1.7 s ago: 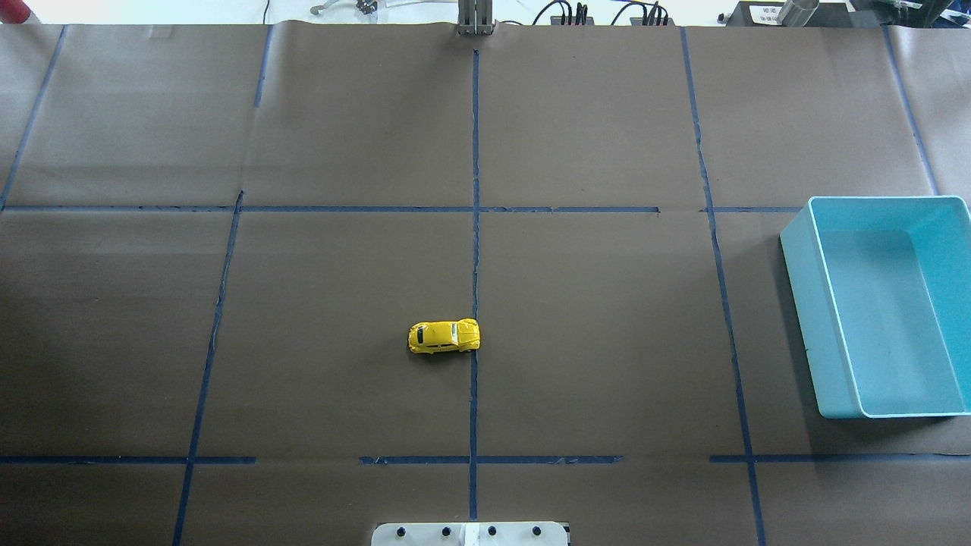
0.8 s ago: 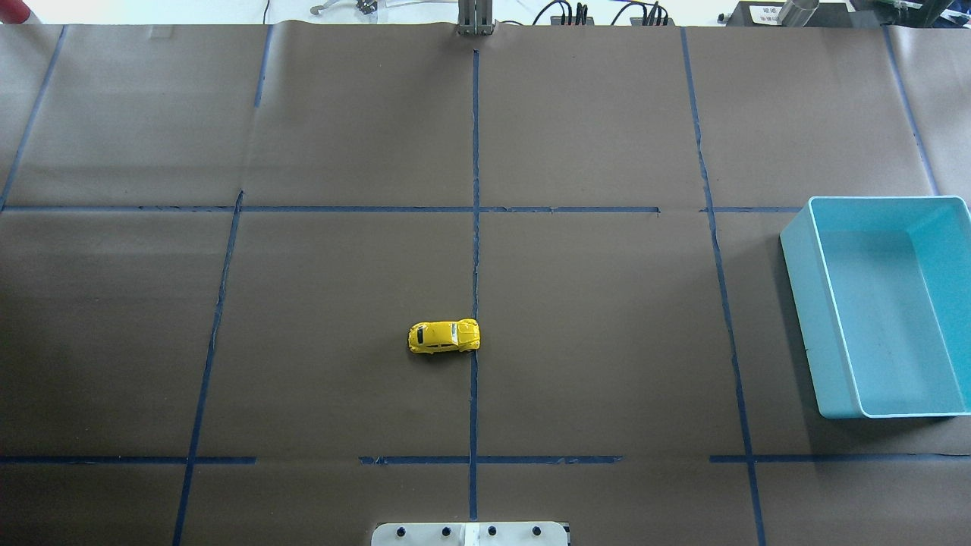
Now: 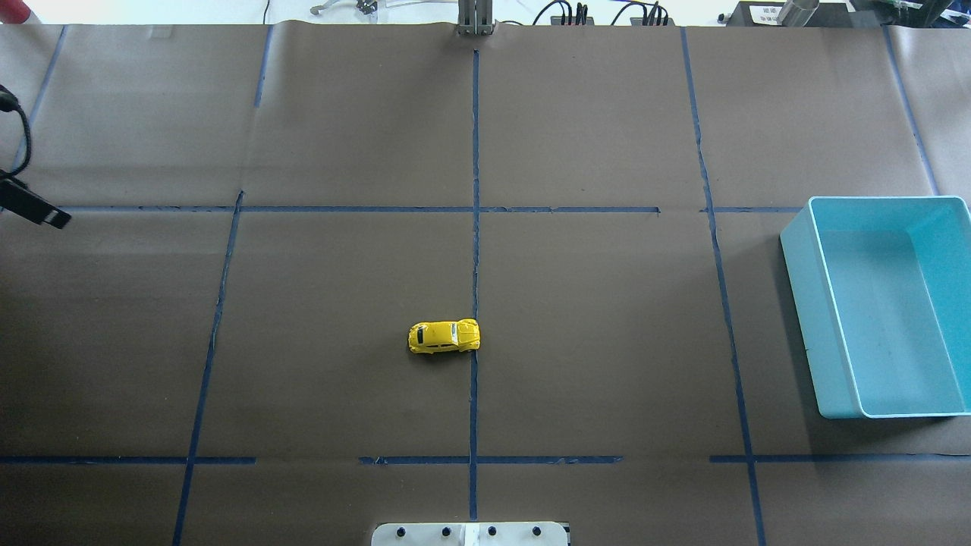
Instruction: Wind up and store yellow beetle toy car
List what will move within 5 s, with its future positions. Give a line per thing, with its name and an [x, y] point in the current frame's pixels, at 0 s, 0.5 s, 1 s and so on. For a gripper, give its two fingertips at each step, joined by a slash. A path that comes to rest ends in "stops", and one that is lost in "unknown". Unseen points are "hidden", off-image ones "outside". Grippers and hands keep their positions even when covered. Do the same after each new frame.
robot's left gripper: [23, 191]/[63, 220] [207, 225]/[228, 269] [385, 283]/[398, 337] [475, 301]/[489, 358] [470, 299]/[464, 360] [460, 296]/[450, 357] [469, 301]/[463, 360] [472, 304]/[466, 360] [472, 303]/[468, 358] [472, 307]/[472, 363] [467, 311]/[467, 366]

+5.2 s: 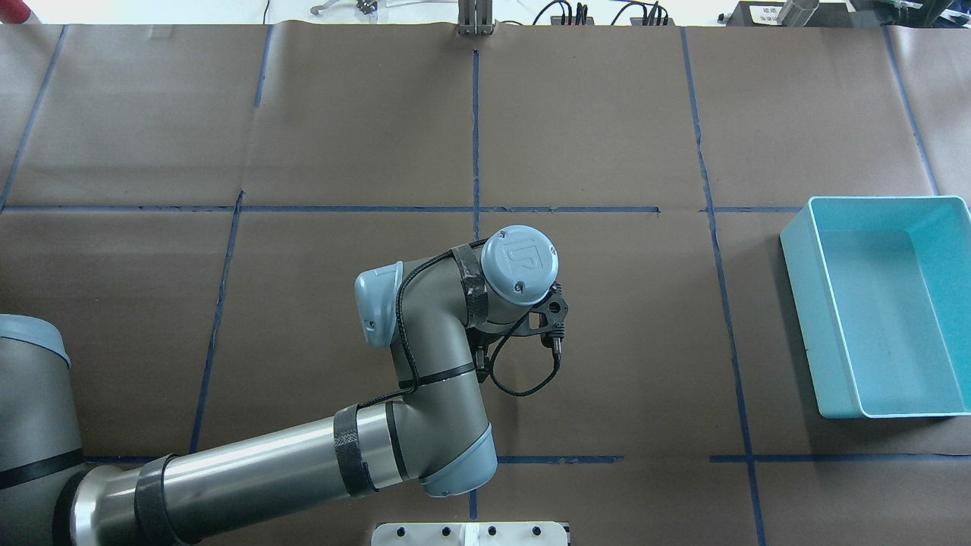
yellow beetle toy car: hidden hidden [469, 311] [488, 302] [499, 302] [498, 301] [496, 299] [493, 299] [484, 299] [478, 298] [470, 297]
robot's left gripper: [465, 314]/[465, 365] [465, 320]/[465, 350] [478, 296]/[478, 327] [509, 287]/[509, 318] [519, 286]/[519, 316] [520, 285]/[520, 315] [517, 284]/[517, 314] [512, 281]/[512, 311] [505, 282]/[504, 312] [499, 284]/[499, 313] [492, 282]/[492, 311]

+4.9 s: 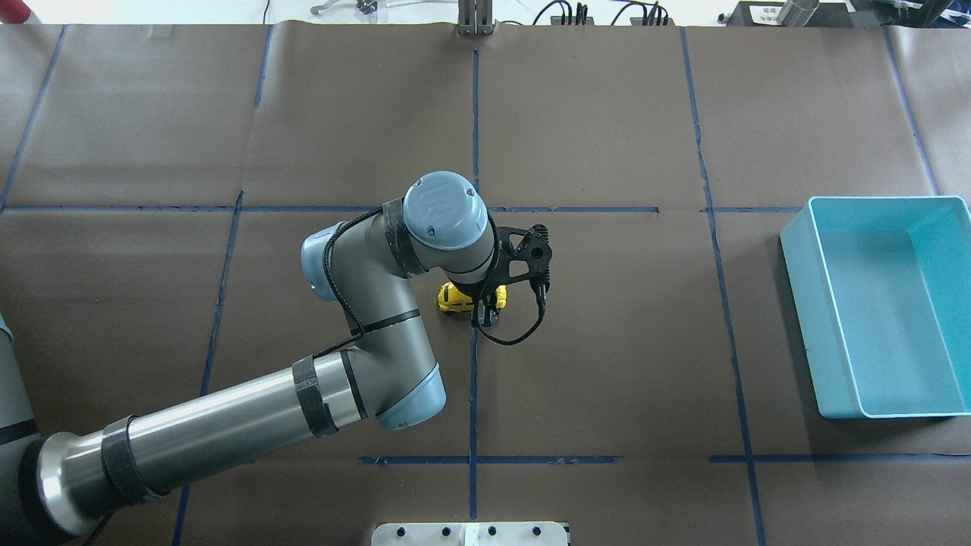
yellow beetle toy car: [472, 297] [464, 297] [460, 297] [450, 299] [441, 302] [429, 302] [420, 304] [412, 307] [407, 309] stops
robot's left gripper: [494, 283]/[493, 312] [486, 283]/[486, 312] [478, 283]/[478, 311] [471, 285]/[471, 313] [461, 289]/[461, 317] [451, 289]/[450, 317] [443, 290]/[442, 319] [432, 294]/[431, 322] [424, 296]/[422, 325] stops

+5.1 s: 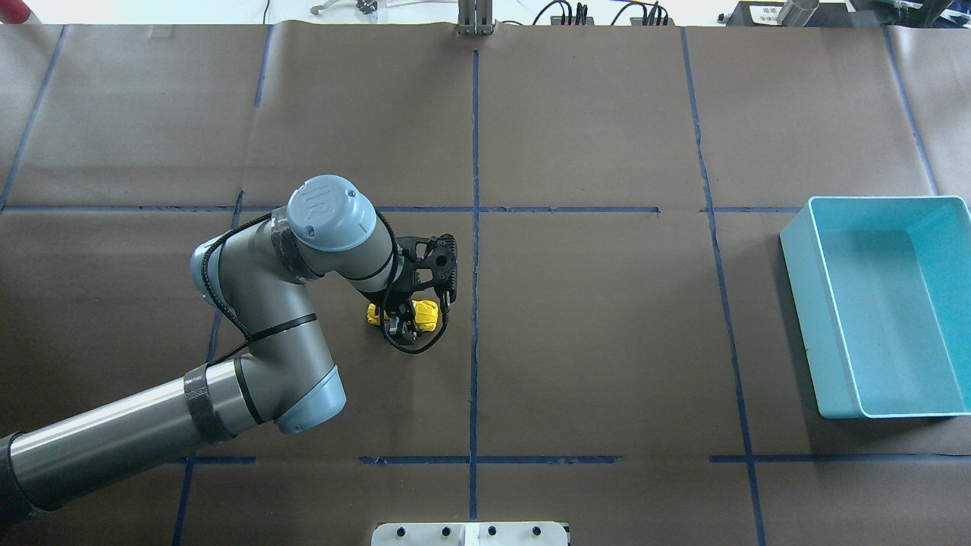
yellow beetle toy car: [402, 315] [522, 327] [669, 340] [736, 348] [762, 350] stops
robot's left gripper: [419, 291]/[417, 333] [417, 284]/[415, 336] [411, 276]/[409, 328] [400, 262]/[399, 314] [361, 238]/[364, 291] [294, 201]/[320, 247] [159, 173]/[198, 209] [37, 193]/[85, 219] outside outside outside
robot's right gripper: outside outside outside outside outside outside outside outside [930, 262]/outside [864, 276]/[897, 231] [800, 321]/[811, 265]

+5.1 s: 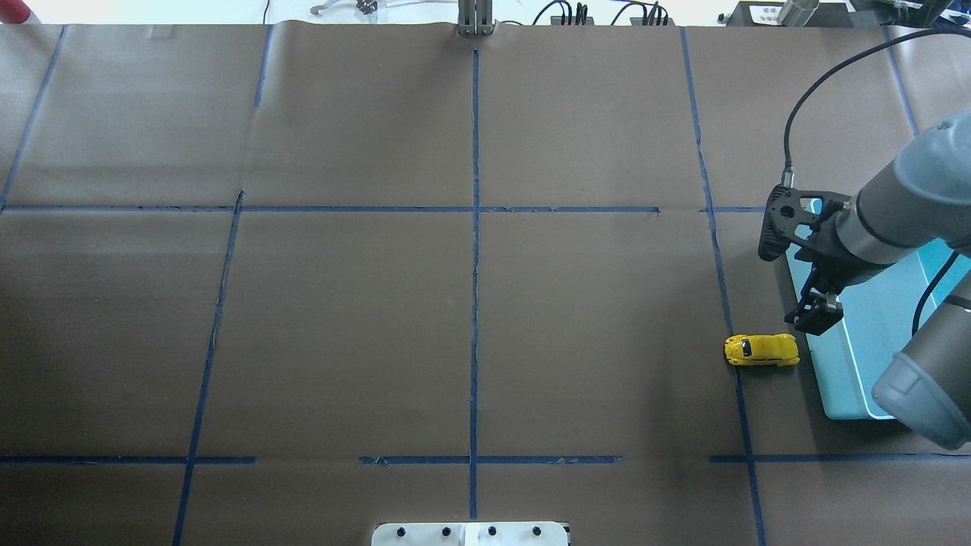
yellow beetle toy car: [762, 350] [762, 350] [762, 350] [762, 350] [762, 350] [763, 349] [788, 332] [831, 317] [887, 315] [916, 323] [916, 326]
robot's right gripper: [792, 327]/[802, 270] [762, 356]/[764, 299] [758, 372]/[756, 315] [763, 378]/[760, 322] [758, 381]/[753, 327] [755, 371]/[752, 340] [789, 355]/[788, 324] [868, 339]/[862, 306] [889, 341]/[881, 311] [909, 349]/[901, 321] [904, 350]/[897, 322]

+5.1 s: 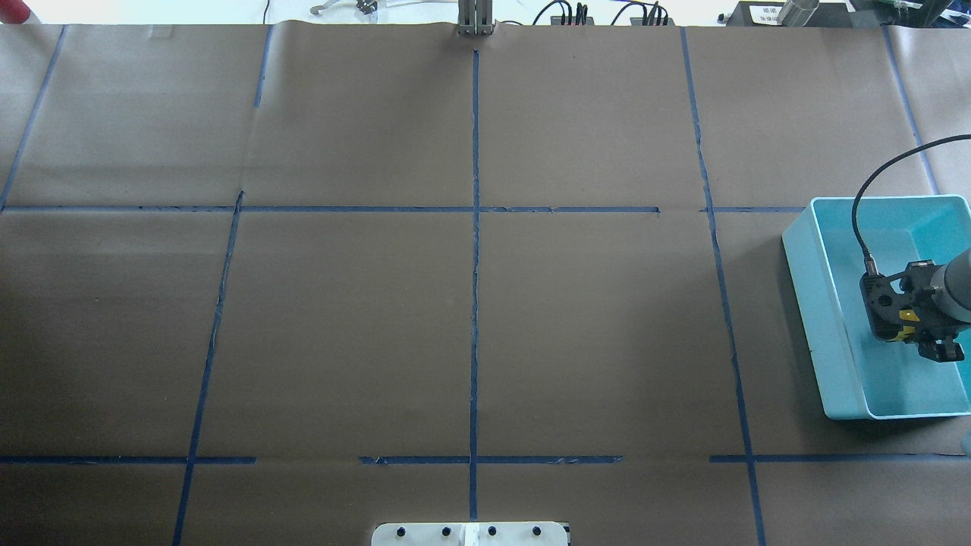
yellow beetle toy car: [915, 326] [907, 328] [900, 330] [892, 332] stops
robot's right gripper: [903, 350]/[896, 322] [896, 349]/[889, 322] [892, 350]/[885, 323] [894, 363]/[881, 314] [918, 351]/[909, 296] outside outside outside outside stops

